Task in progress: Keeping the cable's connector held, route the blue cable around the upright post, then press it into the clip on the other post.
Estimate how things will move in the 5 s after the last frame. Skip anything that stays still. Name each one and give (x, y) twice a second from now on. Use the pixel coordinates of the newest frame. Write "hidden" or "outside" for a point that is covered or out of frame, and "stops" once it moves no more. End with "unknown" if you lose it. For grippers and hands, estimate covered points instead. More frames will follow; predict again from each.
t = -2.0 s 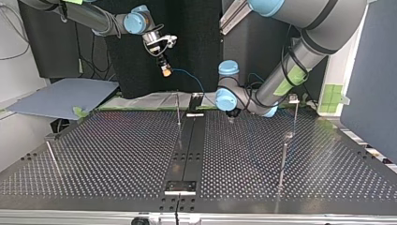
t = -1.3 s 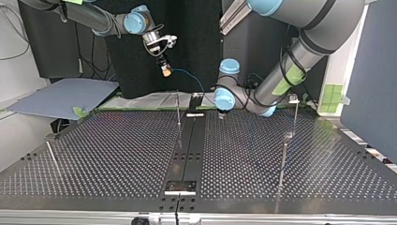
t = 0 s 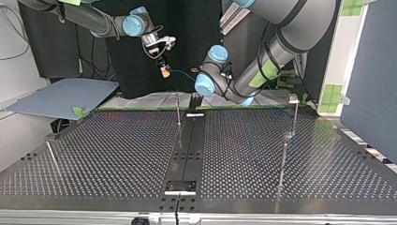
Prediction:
blue cable: (235, 116) (234, 116) (234, 115) (233, 114) (233, 114) (233, 113) (232, 111) (230, 108) (229, 104) (228, 101) (227, 100)
robot's left gripper: (197, 91) (192, 87) (186, 84) (182, 81) (184, 83) (187, 85) (189, 94) (188, 98) (188, 94) (189, 97) (187, 99)
robot's right gripper: (167, 72) (167, 72) (167, 72) (168, 73) (168, 73) (167, 73) (162, 78) (156, 83) (153, 87) (149, 91) (146, 93)

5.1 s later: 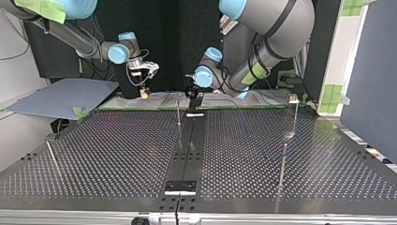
blue cable: (226, 100) (225, 99) (225, 99) (224, 100) (223, 103) (222, 104) (221, 106) (221, 107) (221, 107) (221, 106) (220, 103)
robot's left gripper: (187, 99) (187, 98) (188, 99) (186, 105) (187, 107) (187, 106) (189, 111) (192, 113) (196, 114) (196, 109) (194, 100)
robot's right gripper: (145, 93) (144, 95) (143, 97) (142, 100) (141, 100) (138, 101) (136, 103) (134, 108) stops

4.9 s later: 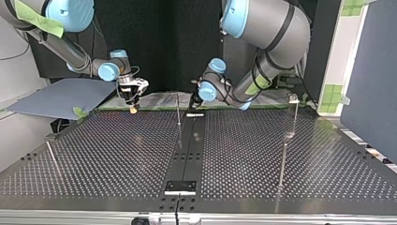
blue cable: (220, 104) (220, 101) (218, 97) (218, 96) (218, 95) (218, 91) (218, 86) (218, 82) (218, 78) stops
robot's left gripper: (194, 102) (193, 96) (182, 95) (181, 94) (183, 96) (189, 95) (203, 83) (215, 71) (219, 68) stops

